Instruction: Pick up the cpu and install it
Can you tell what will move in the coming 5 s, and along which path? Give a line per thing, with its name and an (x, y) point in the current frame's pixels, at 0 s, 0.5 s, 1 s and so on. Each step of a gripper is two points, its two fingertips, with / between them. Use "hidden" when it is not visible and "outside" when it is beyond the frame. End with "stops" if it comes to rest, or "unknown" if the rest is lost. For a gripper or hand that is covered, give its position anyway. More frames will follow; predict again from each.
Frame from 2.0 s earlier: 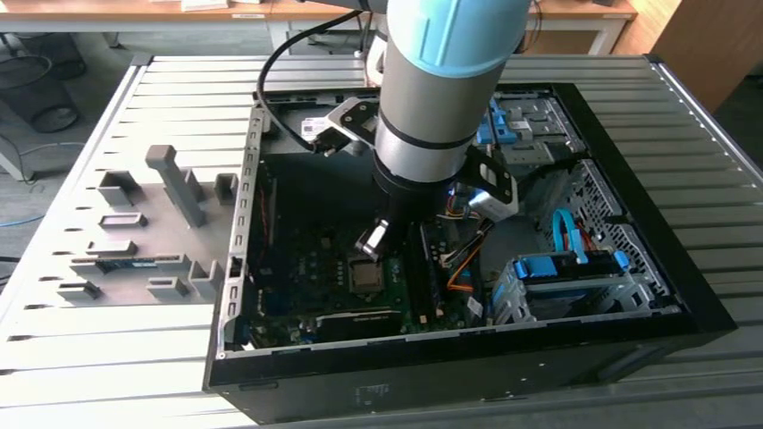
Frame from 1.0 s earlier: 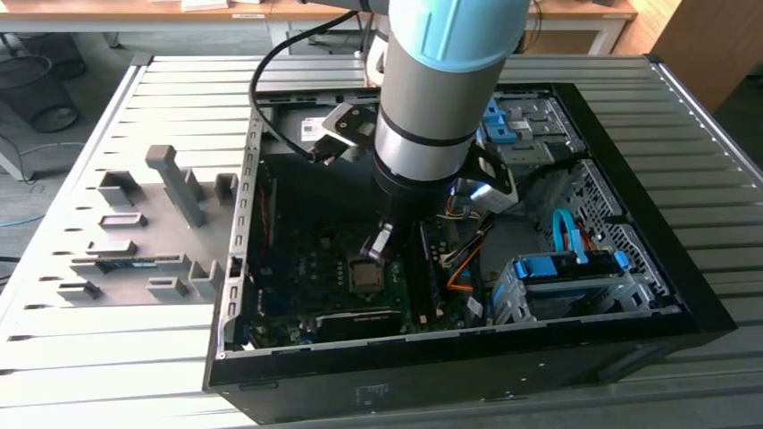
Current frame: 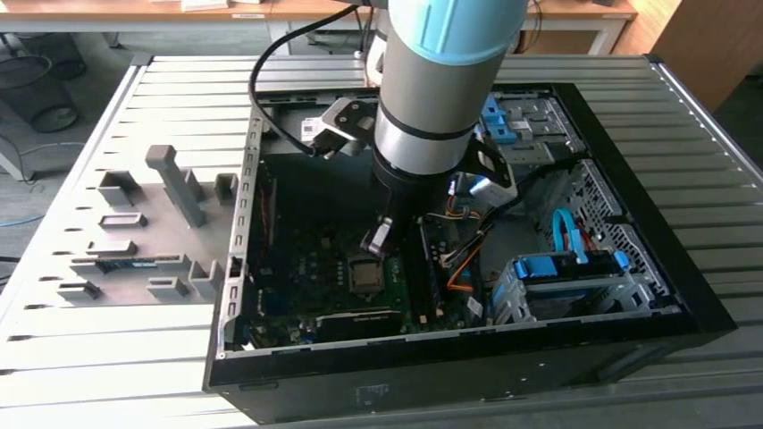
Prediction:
gripper: (391, 250)/(391, 250) (391, 243)/(391, 243) (390, 233)/(390, 233) (389, 222)/(389, 222) (388, 210)/(388, 210) (387, 209)/(387, 209) (386, 210)/(386, 210) (386, 219)/(386, 219) (387, 230)/(387, 230) (388, 240)/(388, 240) (388, 240)/(388, 240)

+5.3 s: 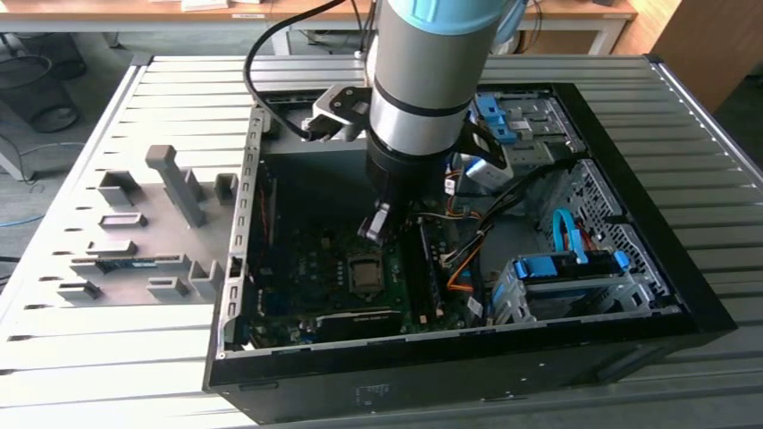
gripper: (388, 241)/(388, 241) (388, 241)/(388, 241) (393, 241)/(393, 241) (400, 233)/(400, 233) (399, 220)/(399, 220) (395, 210)/(395, 210) (389, 207)/(389, 207) (386, 206)/(386, 206) (383, 211)/(383, 211) (381, 216)/(380, 216) (381, 227)/(381, 228)

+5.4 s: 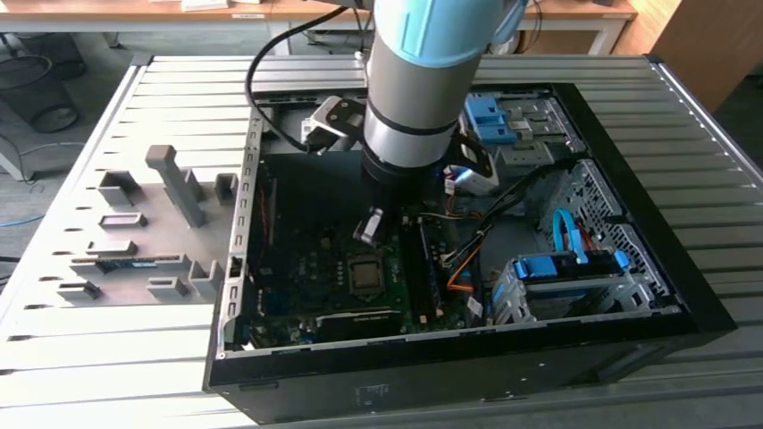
gripper: (382, 239)/(382, 240) (382, 246)/(382, 246) (382, 251)/(382, 251) (383, 257)/(383, 257) (383, 269)/(383, 270) (384, 283)/(384, 283) (383, 286)/(383, 286) (382, 282)/(382, 282) (382, 276)/(382, 277) (383, 273)/(383, 273) (385, 269)/(384, 269)

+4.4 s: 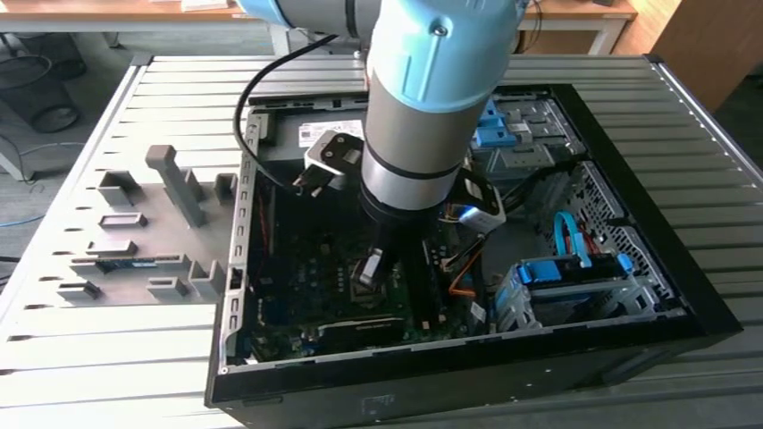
gripper: (383, 273)/(383, 273) (384, 270)/(384, 271) (385, 264)/(385, 264) (386, 262)/(385, 262) (386, 260)/(386, 260) (391, 258)/(390, 258) (398, 256)/(397, 256) stops

